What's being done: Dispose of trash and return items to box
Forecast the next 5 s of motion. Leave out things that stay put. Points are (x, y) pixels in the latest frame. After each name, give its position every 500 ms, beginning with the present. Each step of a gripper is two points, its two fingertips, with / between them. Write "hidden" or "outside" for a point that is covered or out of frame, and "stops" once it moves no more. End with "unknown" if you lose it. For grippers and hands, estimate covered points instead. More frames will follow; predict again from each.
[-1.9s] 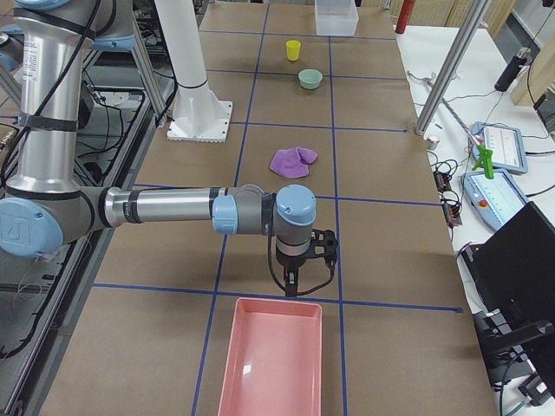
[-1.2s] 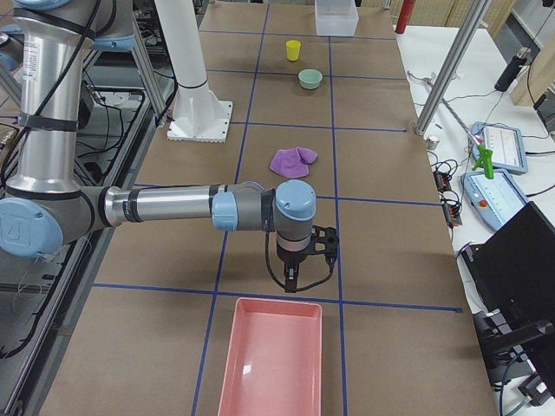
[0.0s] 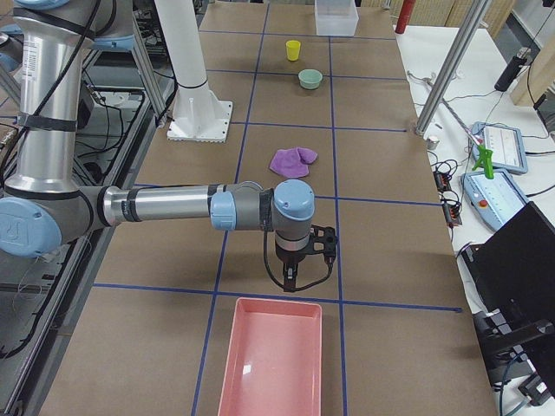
robot's left gripper: outside outside outside outside outside outside outside outside outside (311, 9)/(313, 15) (304, 27)/(308, 34)
robot's right gripper: (291, 259)/(290, 288) (291, 258)/(290, 288) (291, 258)/(290, 287) (292, 256)/(292, 286) (290, 255)/(290, 285) (291, 250)/(290, 280) (294, 252)/(294, 281) (294, 252)/(295, 281) (294, 246)/(295, 275) stops

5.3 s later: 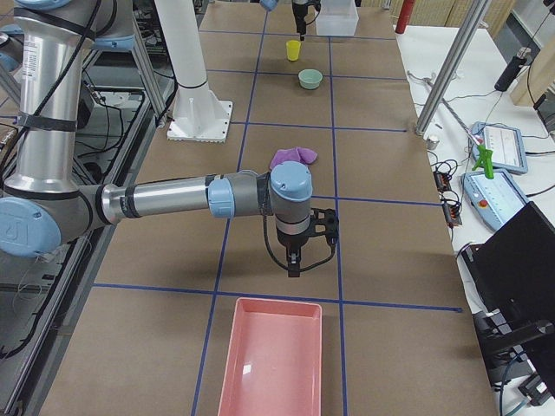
yellow cup: (293, 50) (293, 50) (293, 50) (292, 48) (291, 45) (298, 34) (310, 18) (322, 1) (326, 1) (328, 5) (329, 13)
robot's left gripper: (299, 33)/(302, 40) (291, 34)/(293, 41) (291, 36)/(293, 43) (292, 41)/(293, 45) (292, 41)/(292, 41) (293, 24)/(293, 24) (308, 2)/(308, 2) outside outside outside (329, 7)/(329, 7)
robot's right gripper: (294, 245)/(295, 274) (294, 243)/(294, 272) (294, 243)/(294, 272) (294, 243)/(295, 272) (294, 242)/(295, 271) (295, 240)/(296, 269) (300, 227)/(302, 256) (312, 186)/(314, 210) (308, 155)/(308, 174) (307, 151)/(307, 169) (308, 152)/(308, 169)

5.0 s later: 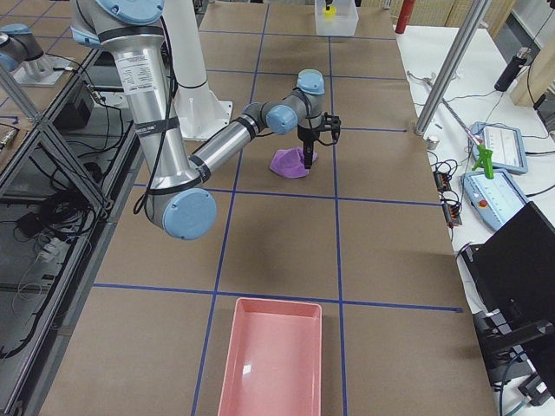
purple cloth: (292, 162) (292, 162) (292, 162) (292, 162) (292, 162) (292, 162) (292, 162) (292, 162) (293, 162) (293, 161) (307, 158)
robot's left gripper: (328, 8)/(329, 8) (322, 12)/(322, 12) (321, 13)/(321, 13) (325, 10)/(325, 10) (325, 9)/(325, 9) outside/(333, 2) outside outside outside outside (342, 16)/(350, 21)
robot's right gripper: (308, 152)/(308, 169) (308, 151)/(308, 168) (308, 148)/(308, 166) (308, 147)/(308, 165) (307, 148)/(307, 165) (304, 148)/(304, 164) (304, 149)/(304, 165) (304, 148)/(304, 165) (298, 145)/(298, 161) (296, 152)/(295, 161) (310, 154)/(310, 155)

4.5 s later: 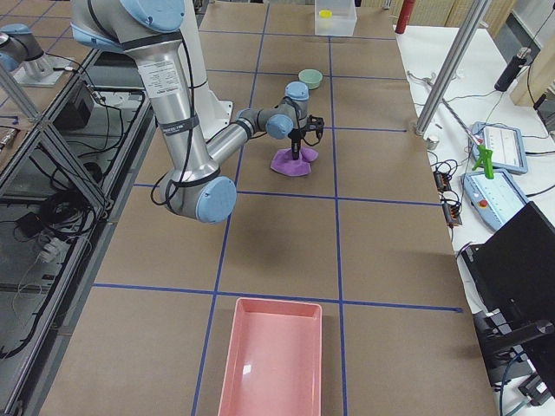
pale green bowl: (310, 79) (310, 79) (310, 79) (310, 79) (310, 79) (310, 79) (314, 75) (322, 68) (329, 60) (340, 39) (350, 18)
purple cloth: (293, 161) (307, 158) (321, 154) (332, 154) (335, 161) (338, 169) (331, 197) (314, 242) (298, 287) (285, 337) (276, 379)
robot's left gripper: outside (342, 16)/(350, 21) (336, 34)/(343, 40) (319, 52)/(325, 58) (309, 64)/(314, 71) (307, 69)/(310, 75) (308, 73)/(309, 75) (309, 72)/(309, 72) (320, 58)/(321, 58) (337, 37)/(337, 37) (348, 9)/(348, 9)
robot's right gripper: (296, 152)/(295, 161) (310, 154)/(310, 155) (321, 143)/(321, 144) (334, 143)/(334, 144) (339, 147)/(339, 148) (341, 156)/(341, 157) (342, 172)/(342, 173) (333, 212)/(333, 213) (307, 265)/(307, 267) (290, 335)/(290, 337) (281, 365)/(281, 376)

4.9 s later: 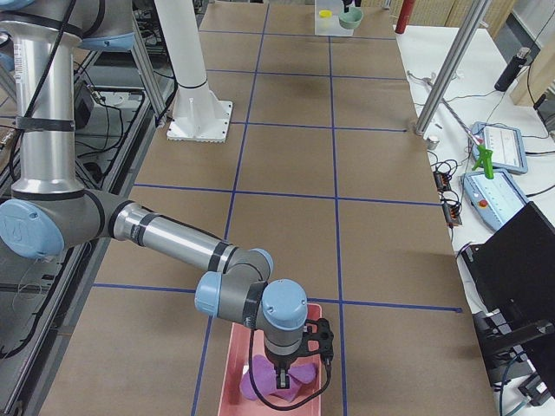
pale green bowl: (350, 18) hidden hidden hidden hidden hidden (339, 1) (335, 3) (331, 5) (330, 7) (328, 10)
robot's left gripper: (346, 14)/(346, 14) outside outside outside outside outside outside (330, 1)/(330, 1) (325, 1)/(325, 1) outside/(326, 1) outside
robot's right gripper: (282, 367)/(283, 371) (291, 335)/(291, 369) (312, 284)/(310, 318) (320, 245)/(317, 274) (321, 224)/(317, 251) (320, 219)/(316, 245) (319, 213)/(314, 239) (318, 212)/(314, 238) (318, 209)/(313, 235) stops

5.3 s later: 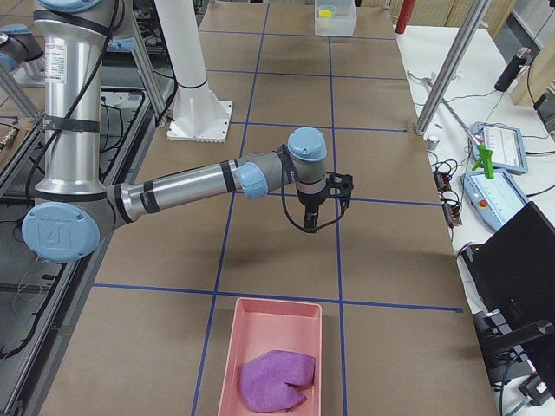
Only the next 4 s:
robot's right gripper: (317, 206)/(313, 231) (314, 212)/(309, 237) (303, 226)/(298, 252) (290, 247)/(286, 275) (282, 259)/(277, 288) (280, 263)/(274, 292) (283, 249)/(276, 279) stops

